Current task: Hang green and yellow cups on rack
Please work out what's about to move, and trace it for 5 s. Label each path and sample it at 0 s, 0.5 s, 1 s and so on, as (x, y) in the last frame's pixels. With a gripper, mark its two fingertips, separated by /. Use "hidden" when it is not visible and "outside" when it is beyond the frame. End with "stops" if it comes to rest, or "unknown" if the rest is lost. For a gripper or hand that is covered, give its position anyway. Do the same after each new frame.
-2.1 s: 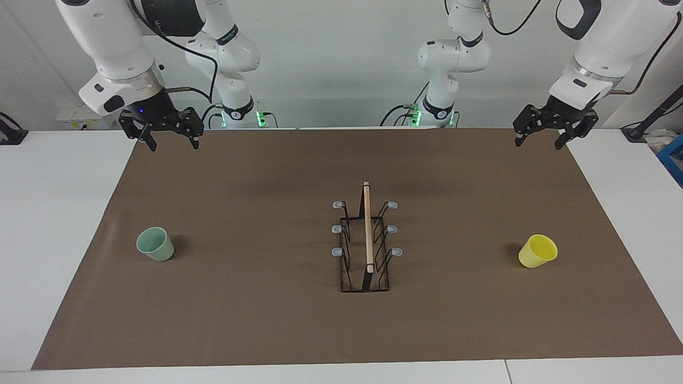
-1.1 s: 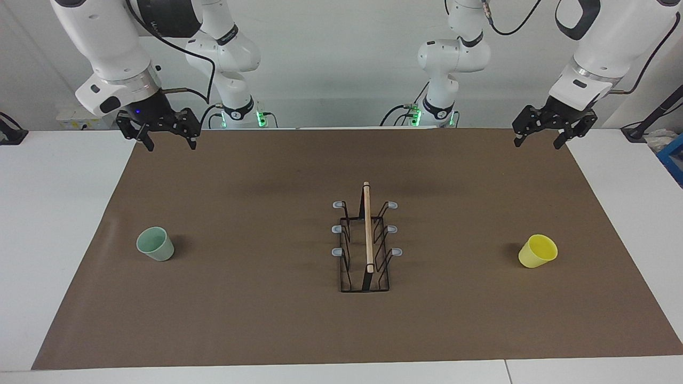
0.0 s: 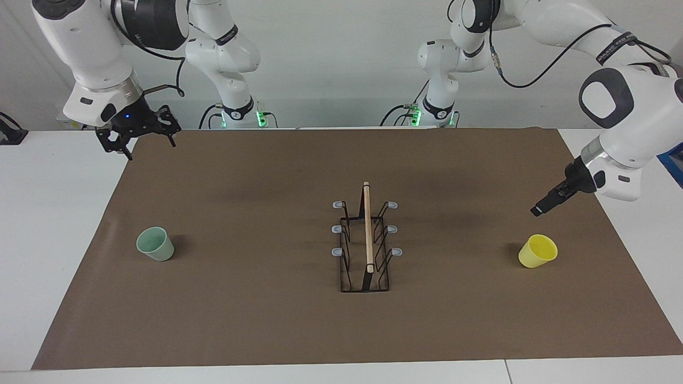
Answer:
yellow cup: (538, 251) (538, 251) (538, 251) (538, 251) (538, 251) (538, 251) (537, 251) (533, 255) (536, 257) (550, 253) (564, 239)
robot's left gripper: (535, 208)/(557, 194) (545, 246)/(554, 222) (571, 268)/(570, 240) (576, 273)/(563, 245) (572, 264)/(553, 237) (559, 265)/(534, 243) (551, 268)/(523, 248) (543, 271)/(516, 250) (538, 275)/(518, 260) (563, 273)/(540, 258) (581, 256)/(559, 241)
robot's right gripper: (132, 157)/(172, 145) (119, 171)/(156, 154) (145, 190)/(176, 171) (171, 220)/(193, 197) (176, 232)/(197, 210) (178, 228)/(193, 205) (176, 231)/(186, 208) (177, 239)/(184, 214) (178, 242)/(184, 218) (169, 250)/(174, 225) (186, 252)/(184, 226)

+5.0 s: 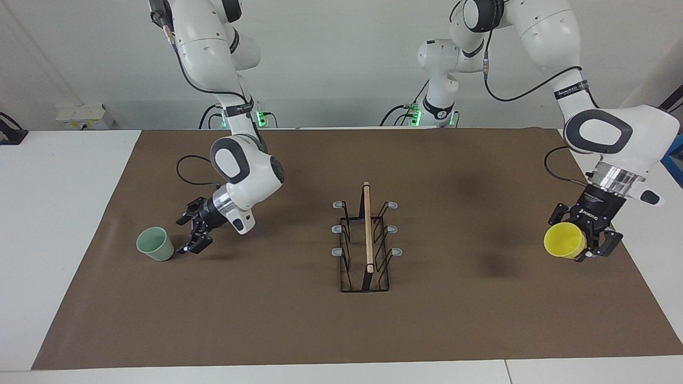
green cup: (156, 244) (156, 244) (156, 244) (152, 244) (150, 243) (152, 242) (150, 240) (147, 239) (145, 239) (145, 235) (150, 225)
yellow cup: (566, 240) (543, 216) (486, 207) (439, 199) (417, 198) (406, 200) (398, 200) (392, 205) (388, 214) stops
robot's left gripper: (580, 258)/(558, 243) (552, 238)/(541, 223) (483, 228)/(491, 215) (436, 214)/(452, 204) (410, 215)/(428, 208) (400, 217)/(418, 211) (390, 213)/(408, 208) (385, 211)/(410, 204) (390, 212)/(416, 205) (414, 221)/(440, 213) (451, 227)/(481, 218)
robot's right gripper: (185, 252)/(183, 226) (199, 263)/(190, 238) (188, 267)/(176, 242) (180, 267)/(168, 241) (174, 261)/(166, 235) (174, 255)/(167, 230) (166, 253)/(162, 227) (154, 256)/(150, 231) (148, 260)/(141, 237) (146, 259)/(142, 242) (148, 245)/(151, 228)

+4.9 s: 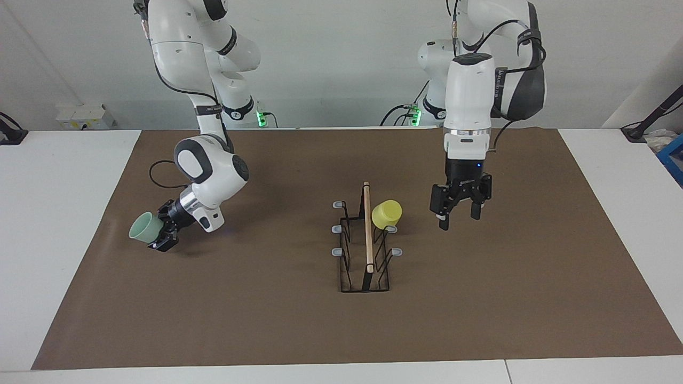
green cup: (147, 228) (159, 214) (182, 208) (240, 203) (296, 200) (316, 199) (317, 201) (328, 200) (331, 202) (337, 200) (339, 199)
robot's left gripper: (444, 228)/(472, 218) (478, 214)/(511, 208) (500, 186)/(536, 185) (514, 160)/(551, 162) (514, 147)/(551, 150) stops
robot's right gripper: (149, 248)/(150, 232) (162, 231)/(172, 215) (188, 222)/(205, 207) (244, 222)/(263, 206) (297, 221)/(318, 204) (315, 220)/(335, 204) (317, 220)/(336, 205) (330, 218)/(347, 201) (333, 220)/(349, 204) (340, 215)/(356, 199) (339, 216)/(355, 200)

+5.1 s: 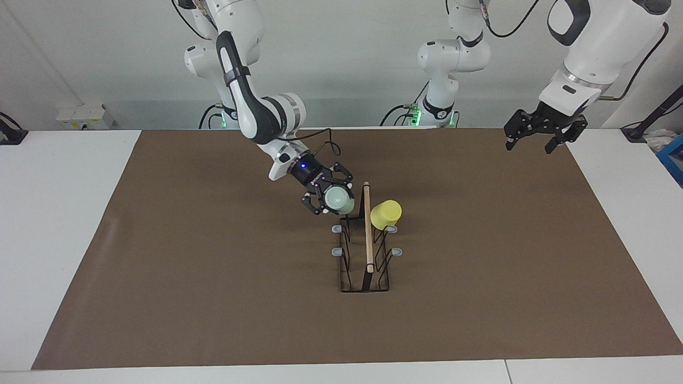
green cup: (339, 199) (344, 208) (343, 211) stops
robot's right gripper: (341, 216)/(356, 200) (347, 223)/(360, 207) (341, 226)/(358, 206) (330, 229)/(353, 208) (323, 218)/(348, 200) (311, 199)/(339, 185) (292, 194)/(322, 182) (274, 202)/(302, 192) (257, 209)/(287, 200) stops

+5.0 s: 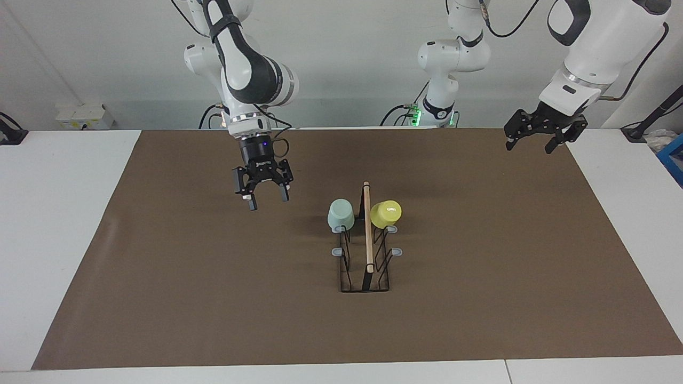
robot's right gripper: (257, 210)/(286, 201) (264, 207)/(296, 197) (253, 210)/(286, 201) (241, 214)/(276, 205) (235, 217)/(268, 208) (229, 225)/(260, 217) (245, 226)/(276, 207) (242, 217)/(271, 194) (213, 212)/(246, 189) (148, 210)/(184, 192) (159, 181)/(196, 170)

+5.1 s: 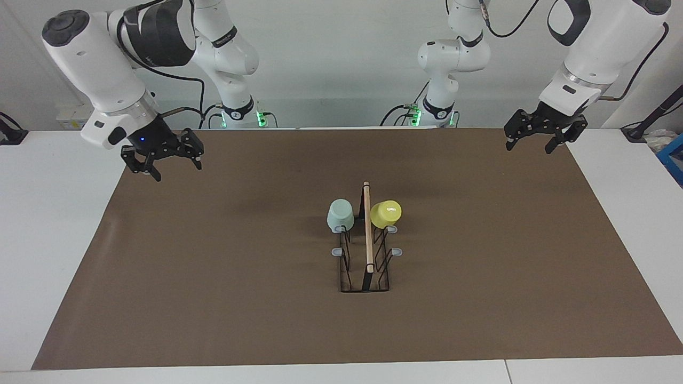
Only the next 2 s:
robot's right gripper: (162, 176)/(200, 166) (166, 160)/(204, 152) (169, 151)/(206, 147) (168, 151)/(206, 147) (175, 150)/(213, 146)

